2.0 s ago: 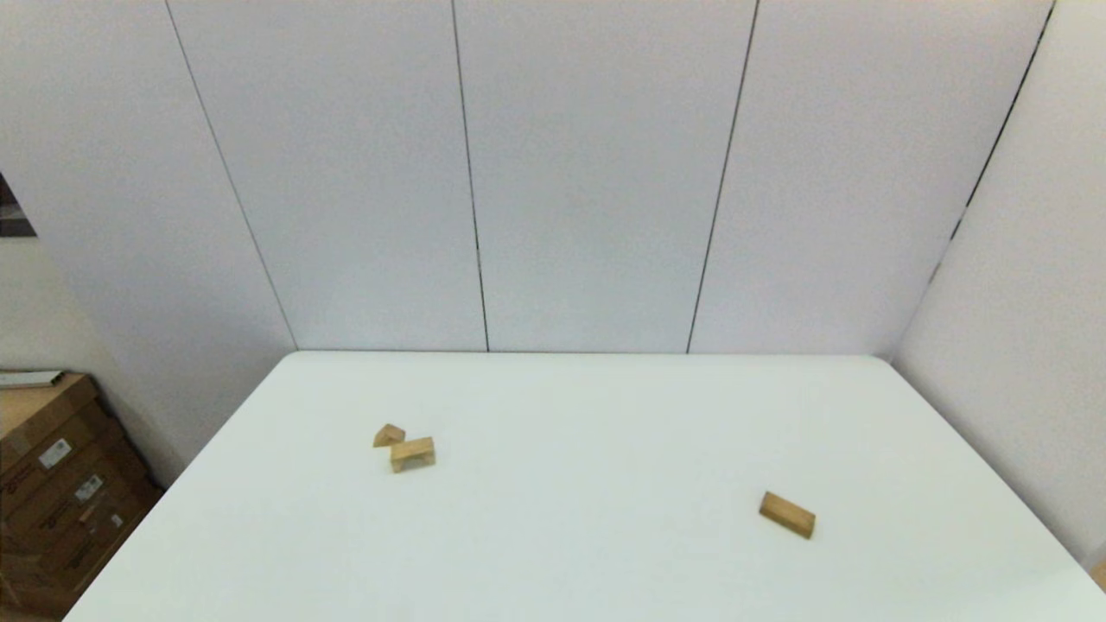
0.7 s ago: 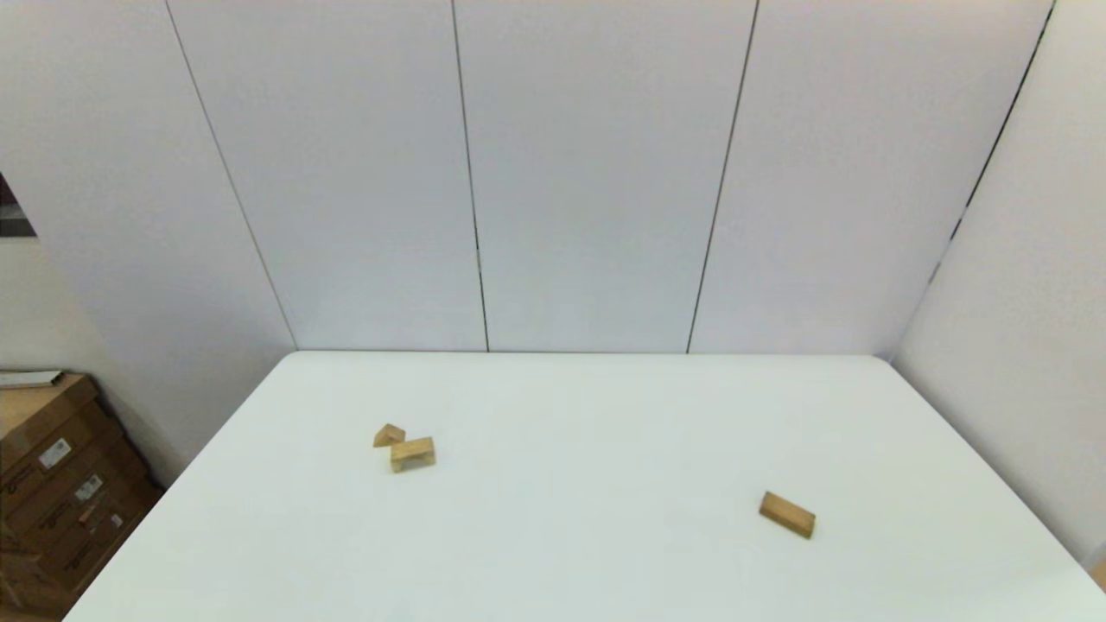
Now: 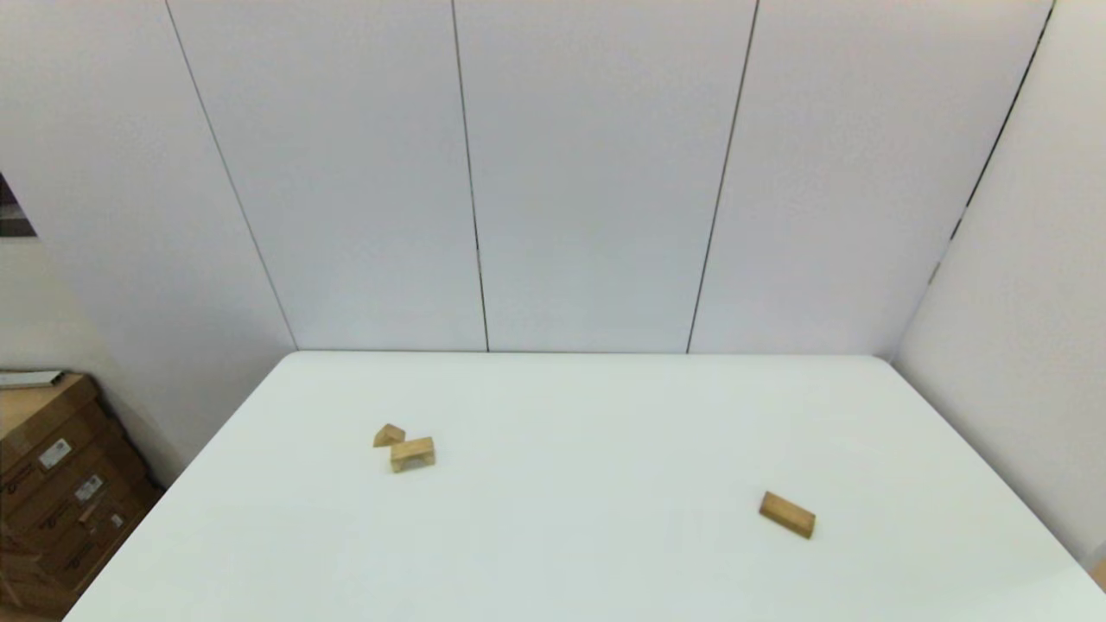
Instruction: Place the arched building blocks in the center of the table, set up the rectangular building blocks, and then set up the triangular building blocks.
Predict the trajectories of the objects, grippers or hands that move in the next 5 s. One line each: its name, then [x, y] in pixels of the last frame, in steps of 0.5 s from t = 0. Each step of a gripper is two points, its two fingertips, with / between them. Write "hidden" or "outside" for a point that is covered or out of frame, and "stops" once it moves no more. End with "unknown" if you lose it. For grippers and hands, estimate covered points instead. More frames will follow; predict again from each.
robot's left gripper: outside outside outside outside [162, 440]/[241, 500] [294, 421]/[334, 478] [367, 406]/[391, 463] [382, 418]/[401, 473] [393, 425]/[412, 477] [404, 435]/[422, 486] [408, 447]/[419, 477]

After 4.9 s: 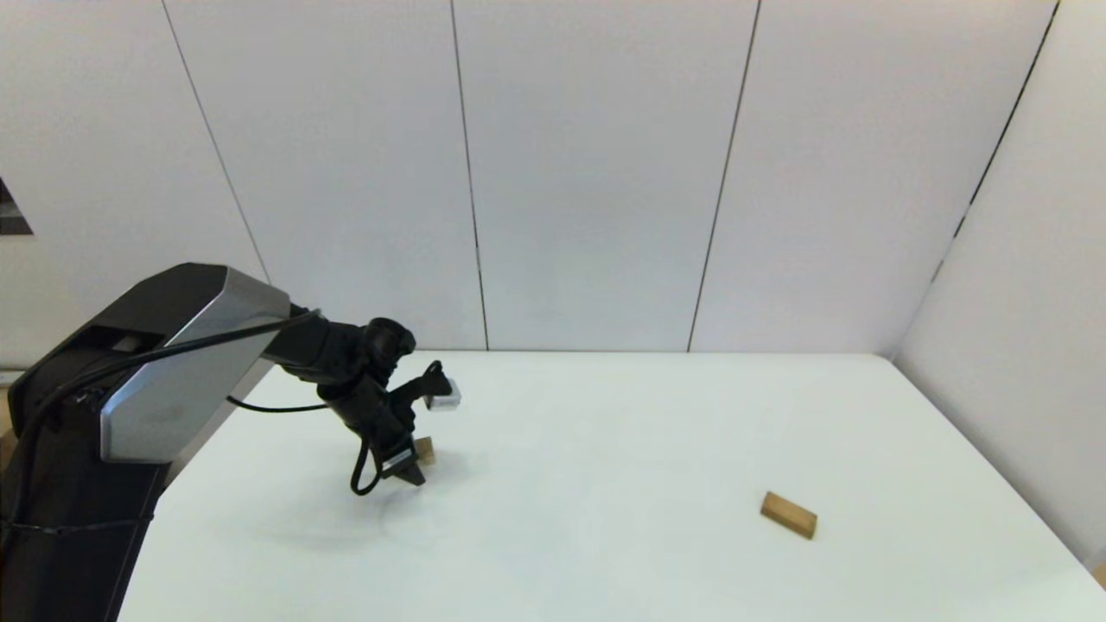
arched wooden block: [413, 454] [422, 460] [458, 452] [510, 477] [553, 490] [570, 497] [574, 508] stops
robot's left gripper: [408, 446]/[419, 479] [410, 457]/[415, 470] [465, 446]/[468, 460] [525, 474]/[527, 490] [554, 480]/[556, 497] [573, 488]/[575, 505] [573, 497]/[575, 514] stops

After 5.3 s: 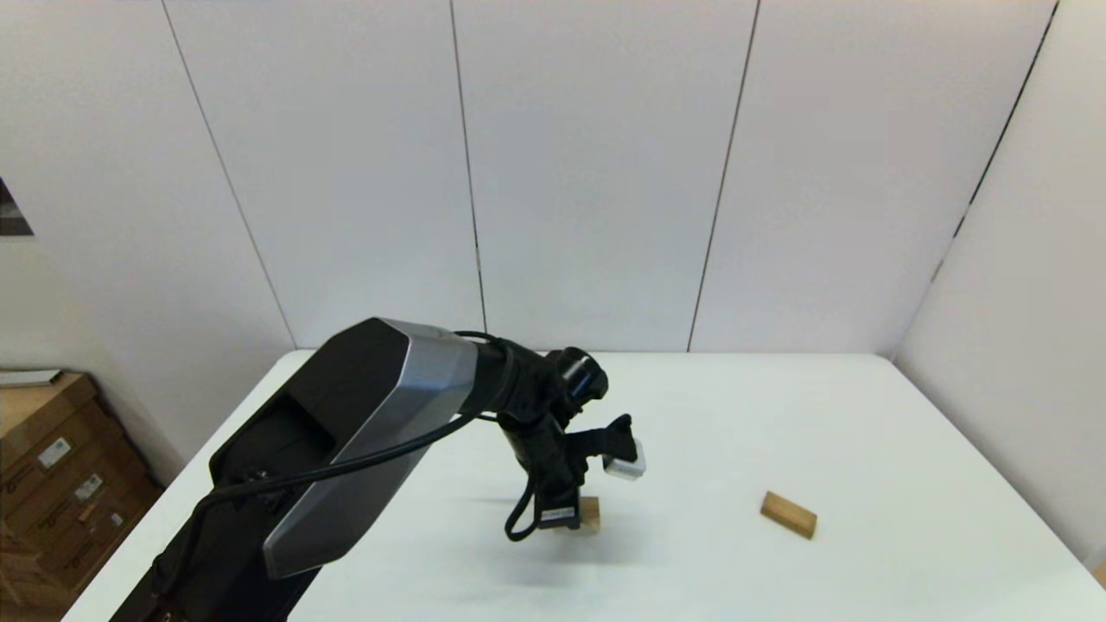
robot's left gripper: [573, 503]/[574, 520] [573, 487]/[576, 533] [558, 433]/[567, 494] [455, 254]/[503, 316] outside/[94, 232] outside outside outside outside stops

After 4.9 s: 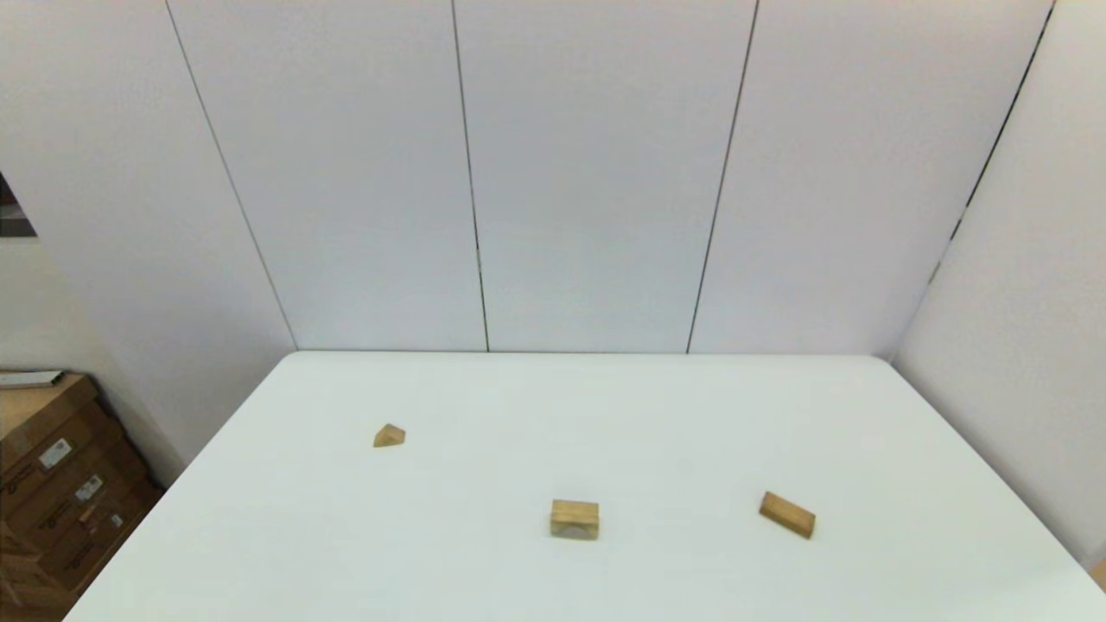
rectangular wooden block: [788, 515] [788, 515] [788, 515] [788, 515] [788, 515] [788, 515] [788, 515] [788, 515] [786, 516] [774, 516] [650, 479]
robot's right gripper: outside [1065, 598]/outside [885, 491]/[970, 467] [819, 481]/[875, 444] [794, 508]/[839, 465] [797, 538]/[831, 485] [782, 543]/[814, 491] [773, 544]/[805, 494] [782, 528]/[793, 510] [779, 520]/[786, 509] [651, 484]/[656, 467]

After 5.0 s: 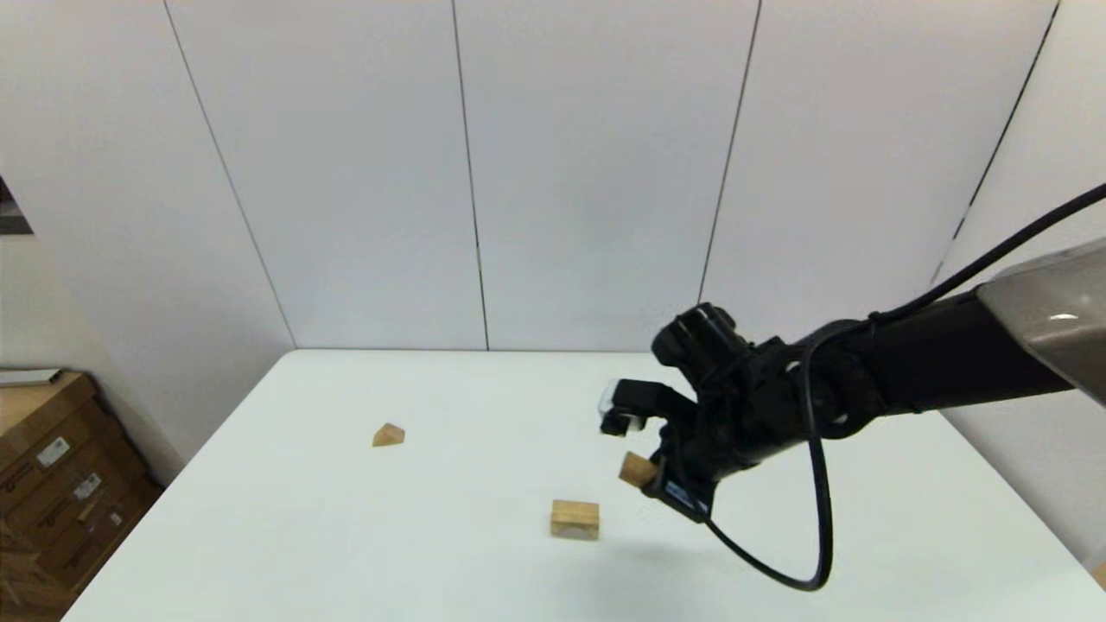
rectangular wooden block: [650, 479] [594, 491] [580, 493] [579, 501] [577, 508] stops
robot's right gripper: [651, 484]/[656, 467] [597, 501]/[600, 483] [581, 502]/[584, 485] [578, 515]/[582, 498] [579, 513]/[583, 497] [581, 513]/[584, 497] [580, 512]/[584, 497] [579, 511]/[583, 495] [578, 512]/[581, 496] [568, 523]/[578, 479] [563, 489]/[587, 434]

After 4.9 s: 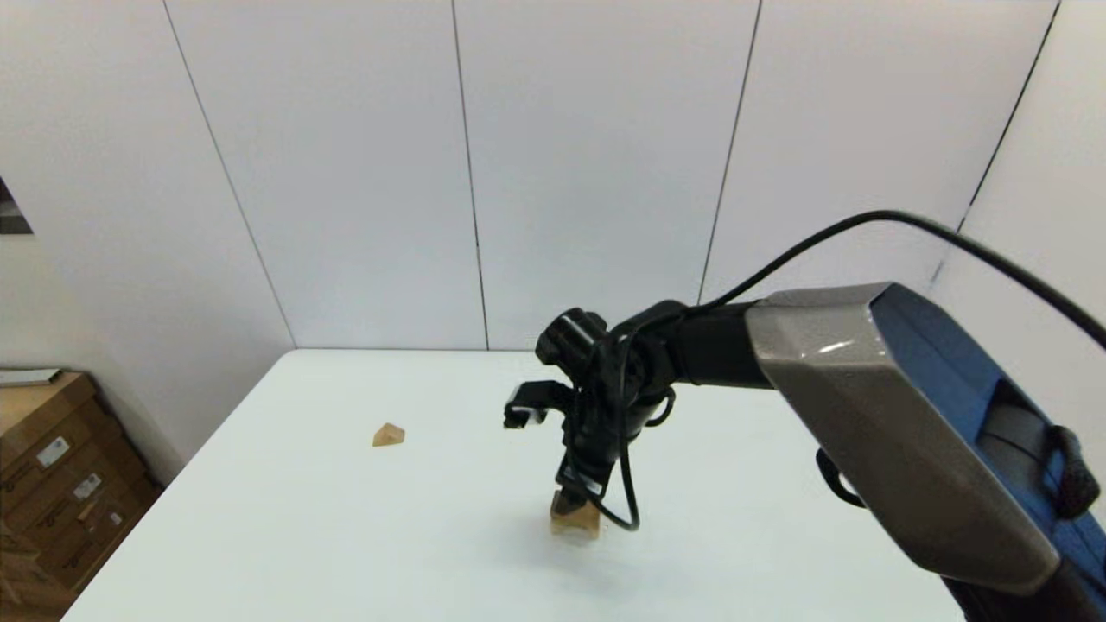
robot's left gripper: outside outside outside outside outside outside outside outside outside [15, 508]/[147, 497] [106, 471]/[219, 471]
robot's right gripper: [563, 503]/[583, 447] [652, 366]/[697, 311] [1103, 408]/outside outside outside outside outside stops

